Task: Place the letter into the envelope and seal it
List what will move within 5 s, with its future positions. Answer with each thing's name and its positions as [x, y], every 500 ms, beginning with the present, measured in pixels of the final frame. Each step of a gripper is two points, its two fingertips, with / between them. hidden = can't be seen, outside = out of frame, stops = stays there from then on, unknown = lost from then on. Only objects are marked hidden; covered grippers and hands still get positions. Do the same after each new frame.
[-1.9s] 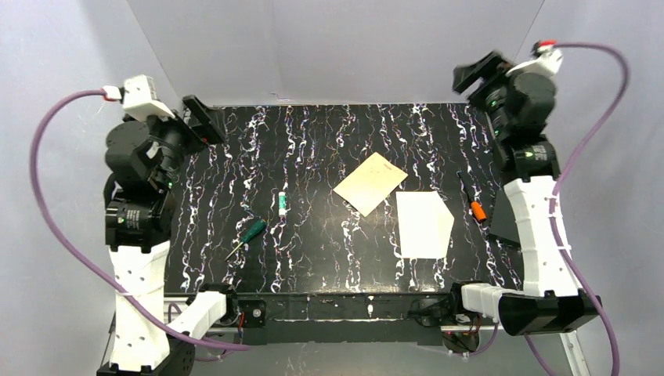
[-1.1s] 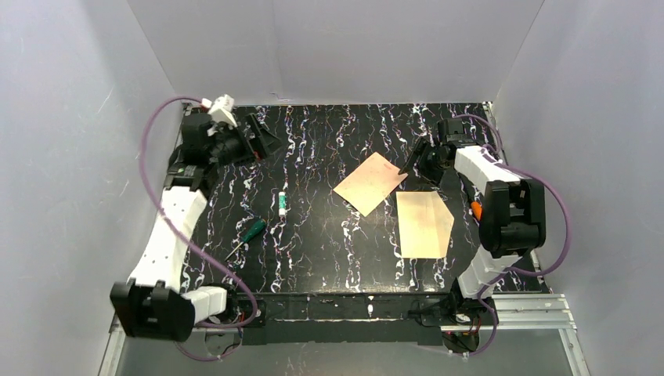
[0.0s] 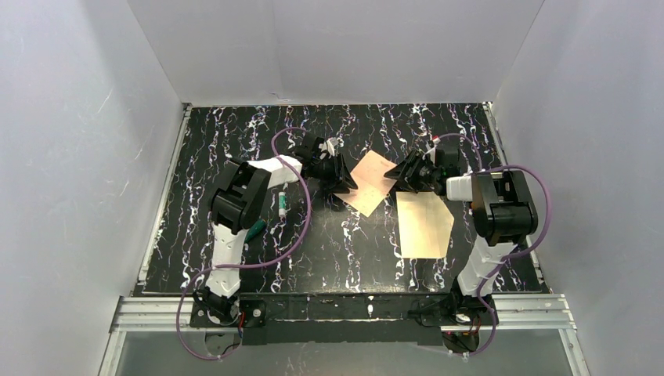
tan paper letter: [367, 183] [367, 175] [370, 125] [353, 104] [347, 97] [336, 91] [325, 112] [323, 124] [322, 134] [321, 145] [319, 150]
robot's left gripper: [350, 192]/[357, 188] [346, 193]/[355, 189] [288, 116]/[309, 109] [303, 111]/[318, 114] [319, 113]/[319, 115] [315, 111]/[315, 111] [310, 119]/[310, 119] [310, 119]/[310, 120] [311, 129]/[311, 129] [312, 133]/[312, 134] [313, 137]/[313, 138]
robot's right gripper: [386, 174]/[394, 182] [385, 176]/[385, 176] [388, 117]/[388, 117] [371, 101]/[371, 101] [373, 94]/[373, 94] [378, 86]/[381, 86] [392, 85]/[400, 98] [330, 106]/[333, 118] [340, 100]/[333, 104] [333, 123]/[333, 121] [334, 128]/[332, 125]

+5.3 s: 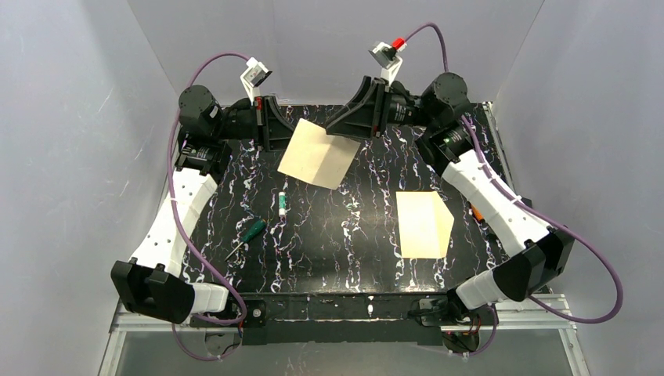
tan paper letter: [319, 154] [317, 154] [315, 155] [309, 146] [325, 117] [329, 103] [317, 105] [313, 103] [308, 99] [304, 95] [301, 93]
robot's left gripper: [312, 143]/[312, 143] [311, 147]/[311, 147] [310, 145]/[310, 145] [310, 141]/[310, 142] [279, 119]/[288, 116] [286, 106]/[289, 97] [295, 92]/[289, 81] [291, 89]/[291, 89] [286, 83]/[286, 83] stops
robot's right gripper: [325, 129]/[323, 124] [317, 130]/[318, 126] [313, 130]/[313, 129] [314, 127]/[314, 127] [339, 85]/[339, 85] [338, 78]/[338, 78] [328, 81]/[328, 81] [327, 85]/[328, 85] [338, 88]/[346, 99] [324, 91]/[325, 103] [314, 84]/[313, 99]

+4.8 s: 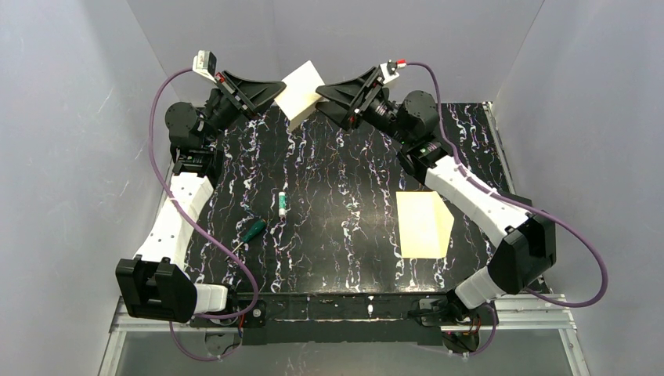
tan paper letter: [301, 93] [301, 91] [303, 97] [310, 81] [305, 90] [303, 98] [295, 125] [287, 152] [282, 166] [280, 162] [281, 159]
cream envelope: [423, 224] [423, 224] [423, 224] [423, 224] [423, 224] [423, 224] [423, 224] [423, 224] [417, 221] [398, 210] [377, 198]
robot's left gripper: [285, 82]/[285, 82] [286, 86]/[286, 86] [287, 92]/[286, 89] [285, 112]/[284, 99] [296, 109]/[290, 96] [295, 101]/[295, 101] [279, 128]/[279, 128] [278, 164]/[278, 164] [275, 162]/[276, 162] stops
robot's right gripper: [318, 88]/[317, 103] [314, 84]/[313, 91] [314, 93]/[314, 93] [324, 80]/[324, 80] [319, 89]/[319, 89] [315, 97]/[315, 97] [389, 131]/[406, 144] [471, 220]/[478, 227] [452, 239]/[456, 243] [436, 237]/[441, 241] [397, 205]/[402, 207]

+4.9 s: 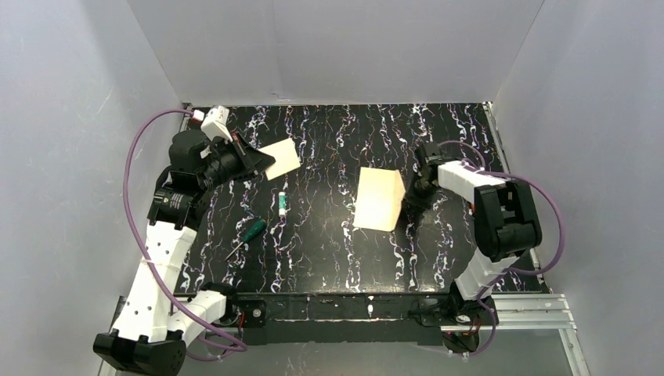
tan paper letter: [279, 159] [292, 156] [308, 163] [316, 179] [316, 173] [316, 142] [315, 112] [312, 103] [316, 110] [321, 129] [321, 127]
cream envelope: [379, 198] [370, 193] stops
robot's left gripper: [274, 158]/[274, 157] [278, 157]/[279, 157] [307, 159]/[308, 159] [306, 176]/[306, 176] [306, 180]/[306, 181] [305, 163]/[305, 176] [300, 118]/[302, 119] [298, 103]/[298, 103] [309, 111]/[309, 111] [311, 125]/[311, 126] [310, 125]/[310, 125]
robot's right gripper: [402, 210]/[407, 213] [400, 181]/[412, 185] [340, 149]/[353, 144] [335, 147]/[341, 135] [318, 174]/[320, 163] [316, 165]/[316, 165] [327, 107]/[327, 107] [322, 97]/[322, 97] [313, 107]/[318, 103] [317, 127]/[317, 126] [324, 129]/[324, 129]

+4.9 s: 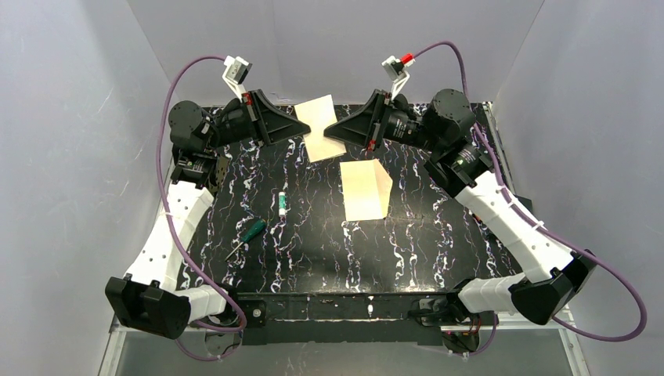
tan paper letter: [320, 128] [334, 122] [349, 140] [365, 159] [380, 178] hidden hidden hidden hidden hidden hidden
robot's left gripper: [310, 125]/[310, 125] [306, 131]/[312, 129] [324, 186]/[334, 177] [340, 187]/[345, 183] [338, 196]/[342, 194] [343, 197]/[345, 196] [343, 197]/[346, 195] [344, 197]/[347, 195] [345, 197]/[349, 193] [346, 191]/[346, 191] [350, 179]/[350, 179]
robot's right gripper: [324, 129]/[324, 129] [338, 123]/[338, 123] [391, 170]/[391, 170] [388, 173]/[388, 173] [385, 176]/[385, 176] [381, 183]/[381, 183] [372, 190]/[372, 190] [370, 186]/[376, 188] [372, 181]/[384, 185] [367, 185]/[378, 190] [365, 188]/[373, 192]

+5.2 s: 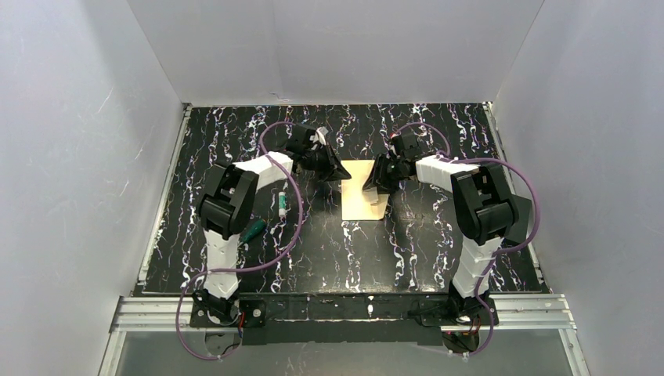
robot's left gripper: [350, 177]/[351, 177] [344, 191]/[345, 191] [344, 192]/[345, 191] [337, 192]/[352, 182] [334, 194]/[347, 186] [336, 194]/[347, 187] [342, 197]/[349, 191] [342, 197]/[350, 191] [341, 195]/[350, 188] [278, 179]/[305, 171] [273, 208]/[288, 203]
robot's right gripper: [364, 188]/[372, 191] [362, 182]/[373, 186] [369, 183]/[376, 186] [369, 184]/[376, 186] [367, 184]/[375, 184] [366, 183]/[380, 183] [364, 186]/[374, 187] [358, 184]/[367, 187] [362, 176]/[373, 181] [358, 162]/[370, 165] [339, 181]/[350, 183]

